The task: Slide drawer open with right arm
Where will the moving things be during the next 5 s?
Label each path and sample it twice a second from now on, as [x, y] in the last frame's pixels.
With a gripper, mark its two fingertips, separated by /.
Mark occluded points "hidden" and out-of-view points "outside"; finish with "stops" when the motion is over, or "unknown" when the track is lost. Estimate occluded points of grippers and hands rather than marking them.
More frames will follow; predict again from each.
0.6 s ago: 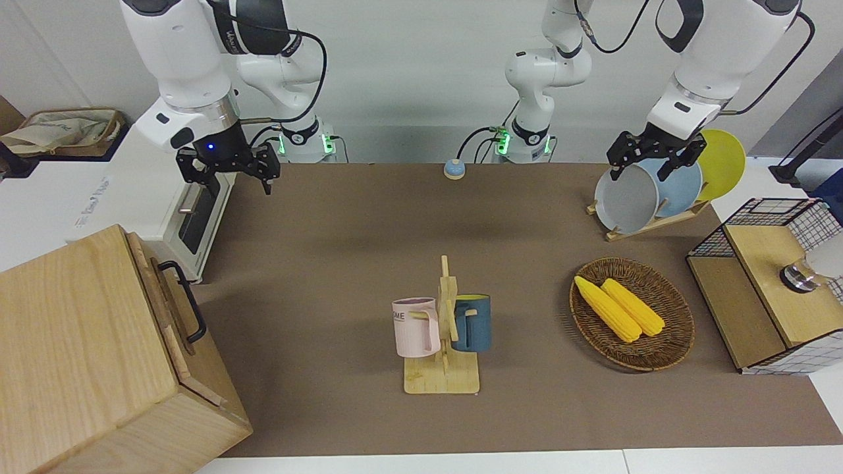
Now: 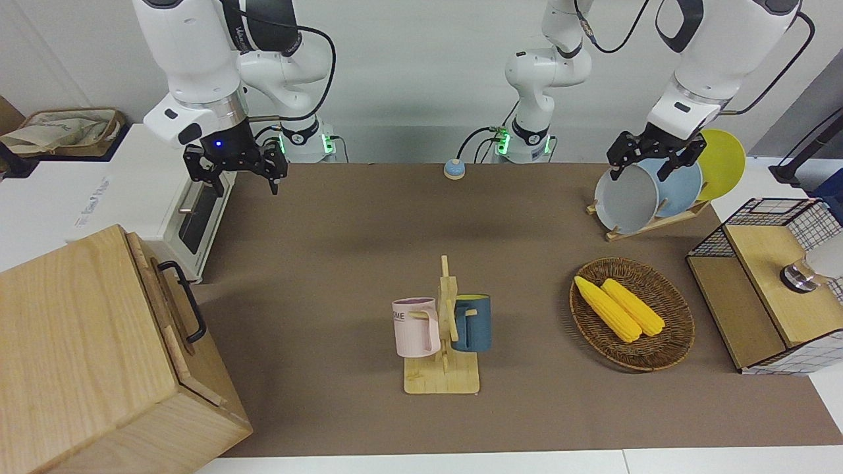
wooden drawer with black handle: [100, 361] [100, 361] [100, 361] [100, 361] [100, 361] [100, 361] [100, 361] [100, 361] [101, 360] [109, 356] [124, 348]
left gripper: [217, 196]/[275, 194] [200, 193]/[259, 193] [187, 189]/[247, 193] [195, 186]/[254, 202] [210, 197]/[258, 223] [199, 229]/[237, 256] [188, 261]/[216, 288] [178, 283]/[199, 310] [174, 288]/[193, 310] [183, 292]/[192, 303] [198, 288]/[202, 294]

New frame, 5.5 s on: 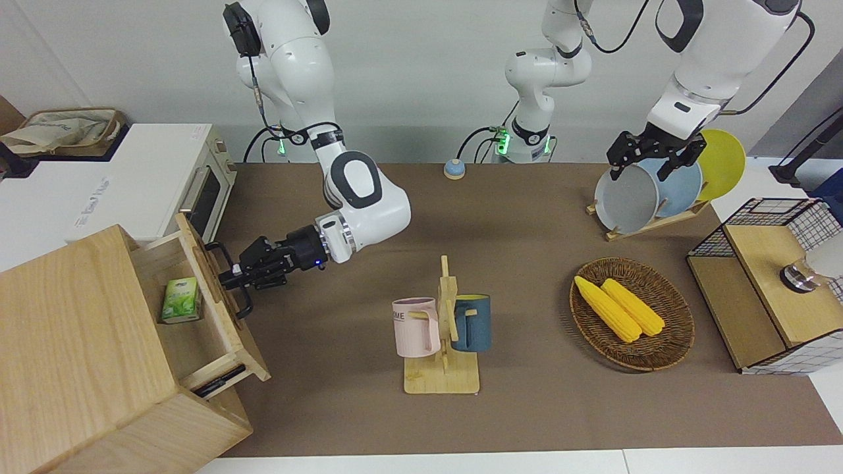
wooden drawer with black handle: [146, 337] [203, 309] [225, 297] [233, 293] stops
small green box: [180, 300] [240, 272] [263, 261] [271, 258] stops
left gripper: [220, 276]/[224, 283] [280, 251]/[284, 257] [303, 239]/[307, 246] [311, 237]/[315, 243] [317, 233]/[324, 245] [331, 222]/[343, 250] [343, 216]/[358, 244] [350, 206]/[377, 231] [335, 192]/[376, 212] [314, 181]/[362, 195] [255, 172]/[311, 176]

